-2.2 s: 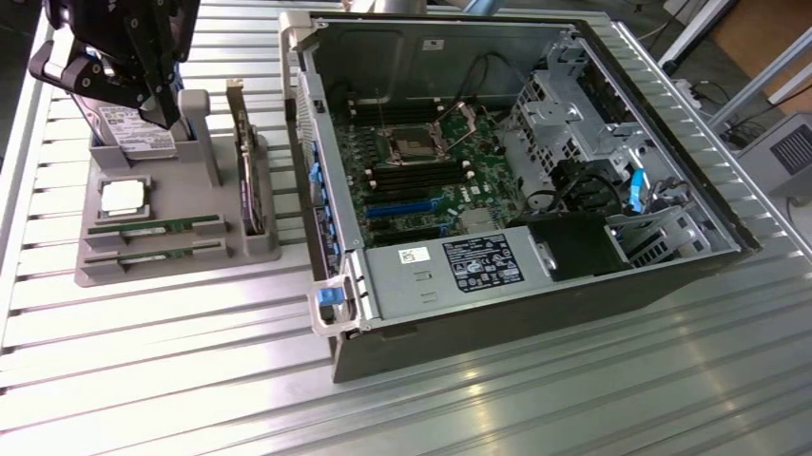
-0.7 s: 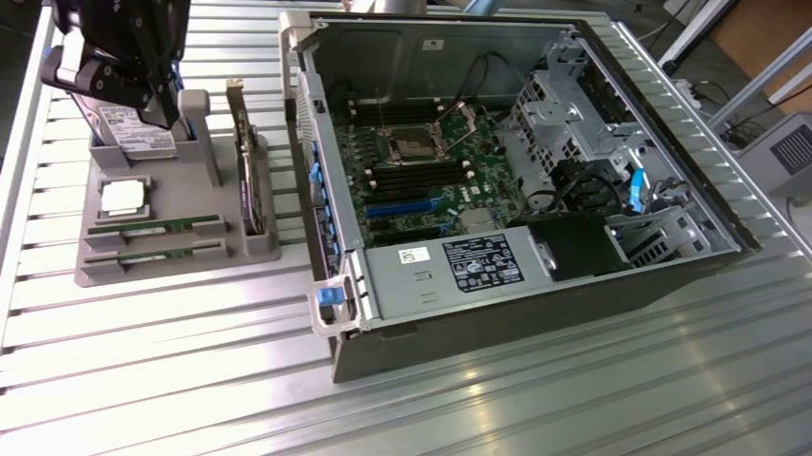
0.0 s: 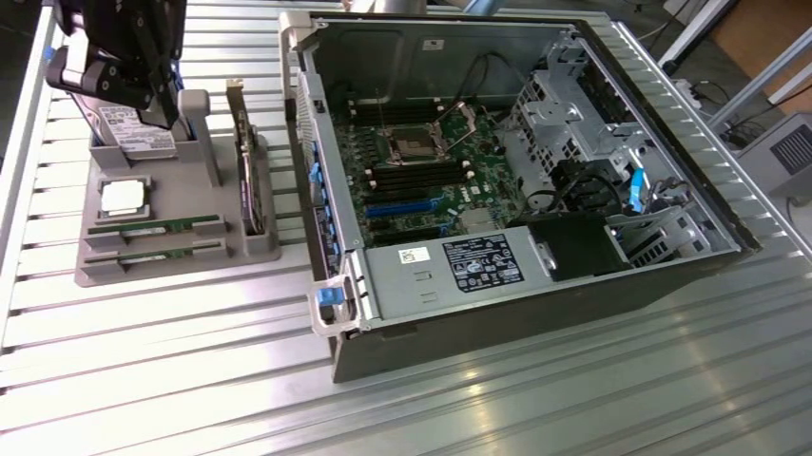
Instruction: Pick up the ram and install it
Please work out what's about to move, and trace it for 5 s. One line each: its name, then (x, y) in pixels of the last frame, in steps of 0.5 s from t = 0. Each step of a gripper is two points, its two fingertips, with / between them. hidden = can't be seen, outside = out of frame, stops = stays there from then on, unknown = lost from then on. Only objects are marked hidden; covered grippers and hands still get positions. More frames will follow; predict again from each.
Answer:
black robot gripper: (159, 127)/(164, 119) (159, 127)/(163, 119) (158, 127)/(162, 119) (157, 127)/(161, 119) (157, 127)/(160, 119) (157, 127)/(159, 119) (157, 127)/(159, 119) (157, 128)/(159, 120) (157, 135)/(159, 127) (158, 142)/(159, 134) (160, 148)/(161, 140)

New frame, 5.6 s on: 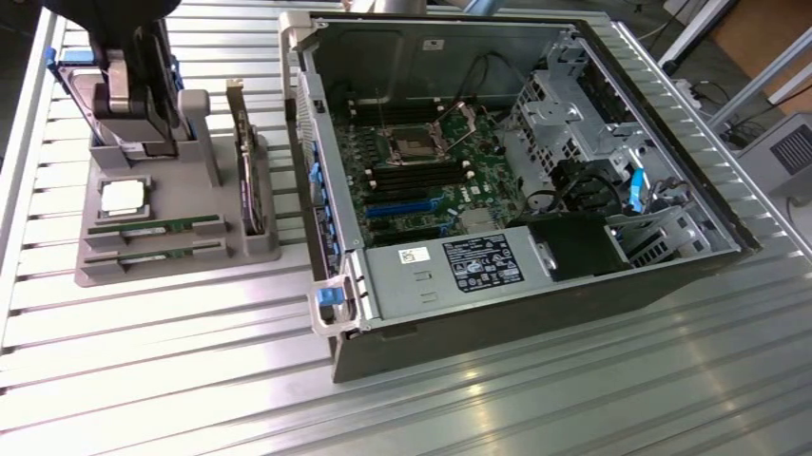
black robot gripper: (162, 155)/(164, 147) (164, 161)/(165, 153) (166, 167)/(167, 160) (168, 173)/(169, 165) (170, 177)/(171, 169) (172, 179)/(173, 172) (173, 183)/(175, 175) (174, 186)/(175, 178) (176, 189)/(177, 182) (178, 193)/(178, 185) (179, 195)/(179, 188)

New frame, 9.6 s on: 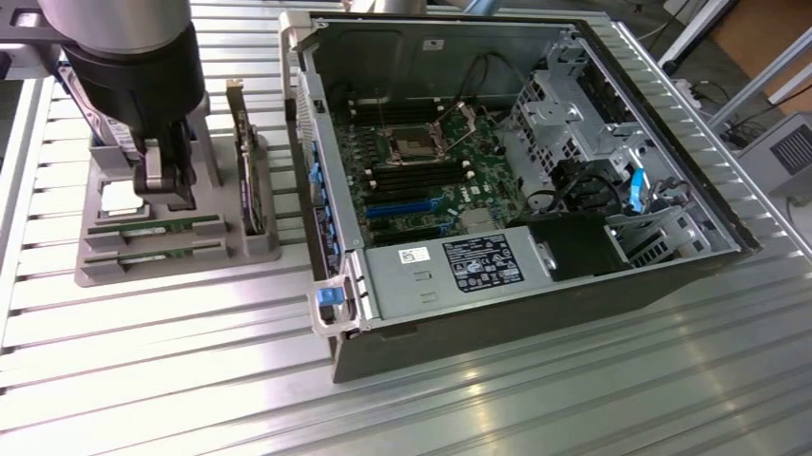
black robot gripper: (183, 209)/(183, 201) (183, 210)/(183, 203) (183, 212)/(183, 204) (183, 214)/(183, 206) (183, 215)/(183, 207) (180, 216)/(180, 209) (177, 217)/(177, 210) (174, 218)/(174, 211) (172, 220)/(172, 212) stops

